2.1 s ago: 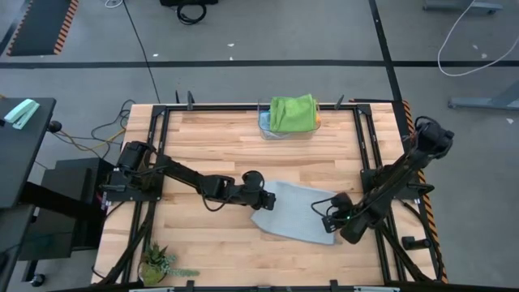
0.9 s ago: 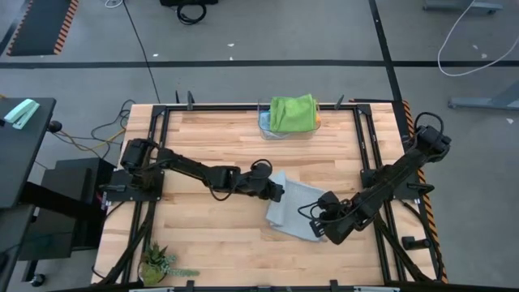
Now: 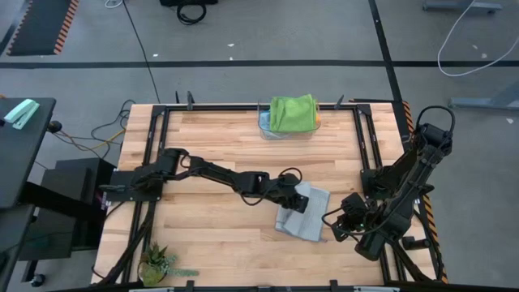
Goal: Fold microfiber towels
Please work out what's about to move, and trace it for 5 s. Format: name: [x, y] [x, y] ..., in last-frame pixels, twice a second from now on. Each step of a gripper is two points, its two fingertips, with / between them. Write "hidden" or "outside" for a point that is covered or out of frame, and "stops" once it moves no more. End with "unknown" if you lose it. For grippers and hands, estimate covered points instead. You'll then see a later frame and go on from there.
robot's left gripper: [305, 205]/[306, 205] [309, 206]/[312, 208] [308, 205]/[314, 208] [287, 207]/[294, 211] [278, 193]/[285, 197] [277, 194]/[285, 197] [285, 201]/[294, 203] [287, 205]/[295, 208] [283, 208]/[292, 212] [281, 207]/[290, 210] [288, 211]/[297, 213]
robot's right gripper: [338, 217]/[338, 217] [337, 217]/[337, 217] [337, 217]/[337, 217] [336, 217]/[337, 216] [334, 219]/[337, 217] [332, 221]/[335, 218] [331, 223]/[333, 220] stops

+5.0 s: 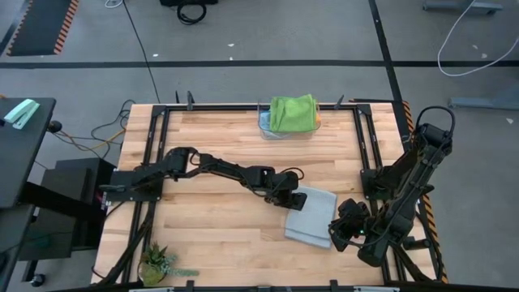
light grey microfiber towel: [311, 217] [315, 217] [320, 217] [319, 189] [318, 162] [317, 137] [318, 127] [320, 116] [322, 113] [320, 109] [313, 108]
robot's left gripper: [288, 211]/[297, 213] [296, 210]/[299, 211] [305, 204]/[305, 204] [313, 182]/[313, 182] [314, 151]/[315, 151] [319, 122]/[319, 122] [319, 112]/[319, 112] [322, 104]/[323, 104] [322, 104]/[322, 104] [320, 89]/[320, 89] [307, 102]/[308, 102]
robot's right gripper: [329, 226]/[332, 223] [329, 225]/[331, 222] [328, 225]/[331, 222] [323, 217]/[325, 214] [320, 196]/[322, 195] [323, 185]/[325, 183] [326, 190]/[328, 188] [341, 200]/[342, 199] [351, 210]/[351, 209] [349, 208]/[349, 208] [338, 194]/[338, 194]

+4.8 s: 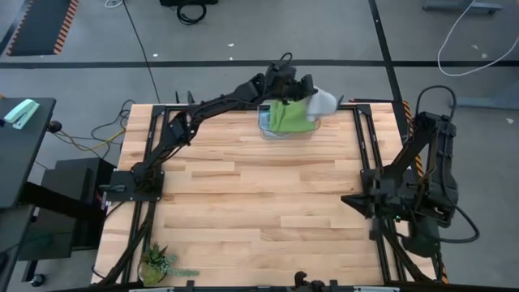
light grey microfiber towel: [320, 104] [302, 114] [295, 118] stops
robot's left gripper: [317, 91]/[318, 91] [287, 114]/[288, 114] [278, 114]/[279, 114] [276, 111]/[282, 111] [276, 109]/[286, 109] [275, 99]/[285, 100] [266, 118]/[273, 124] [241, 126]/[246, 135] [238, 128]/[243, 137] stops
robot's right gripper: [342, 199]/[342, 198] [335, 191]/[335, 191] [334, 192]/[334, 191] [334, 192]/[334, 191] [332, 189]/[332, 188] [324, 174]/[324, 174] [312, 145]/[312, 145] [299, 132]/[299, 132] [304, 124]/[304, 124] [306, 118]/[306, 118] [293, 104]/[294, 104]

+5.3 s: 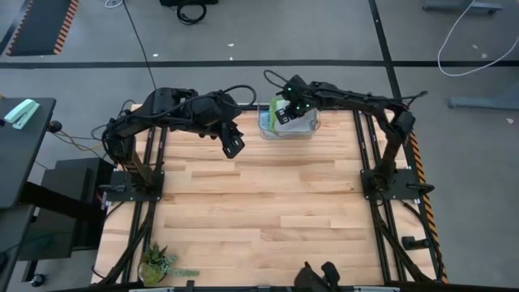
robot's left gripper: [237, 126]/[243, 135] [237, 128]/[243, 136] [237, 127]/[243, 136] [239, 127]/[245, 136] [241, 125]/[248, 134] [243, 125]/[249, 134] [242, 147]/[248, 158] [233, 172]/[238, 185] [236, 185]/[242, 197] [257, 194]/[261, 207] [260, 180]/[261, 191]
robot's right gripper: [288, 114]/[288, 114] [288, 116]/[288, 116] [292, 101]/[292, 101] [296, 102]/[296, 102] [302, 111]/[302, 111] [304, 144]/[304, 144] [334, 190]/[334, 190] [358, 219]/[357, 218] [373, 235]/[371, 234] [378, 225]/[377, 224] [377, 222]/[376, 222]

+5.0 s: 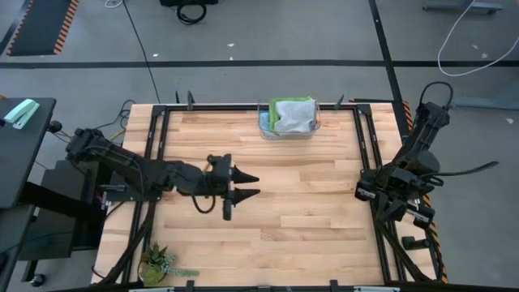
robot's left gripper: [260, 180]/[261, 191] [239, 169]/[238, 178] [224, 167]/[223, 175] [210, 150]/[208, 158] [196, 145]/[194, 153] [189, 146]/[187, 153] [198, 154]/[197, 160] stops
robot's right gripper: [377, 222]/[376, 222] [377, 206]/[376, 206] [370, 198]/[369, 197] [367, 195]/[366, 194] [362, 189]/[361, 188] [353, 190]/[352, 189] [334, 185]/[333, 184] [343, 164]/[342, 163] [343, 158]/[343, 157] [340, 156]/[339, 155] [343, 143]/[343, 142]

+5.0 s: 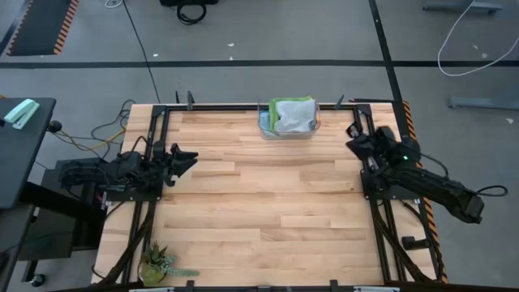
robot's right gripper: [343, 143]/[343, 142] [377, 155]/[377, 154] [390, 166]/[390, 164] [395, 169]/[394, 168] [389, 161]/[389, 160] [392, 140]/[392, 139] [391, 123]/[391, 122] [384, 97]/[384, 97] [386, 100]/[386, 99] [378, 103]/[379, 102] [367, 110]/[368, 109]

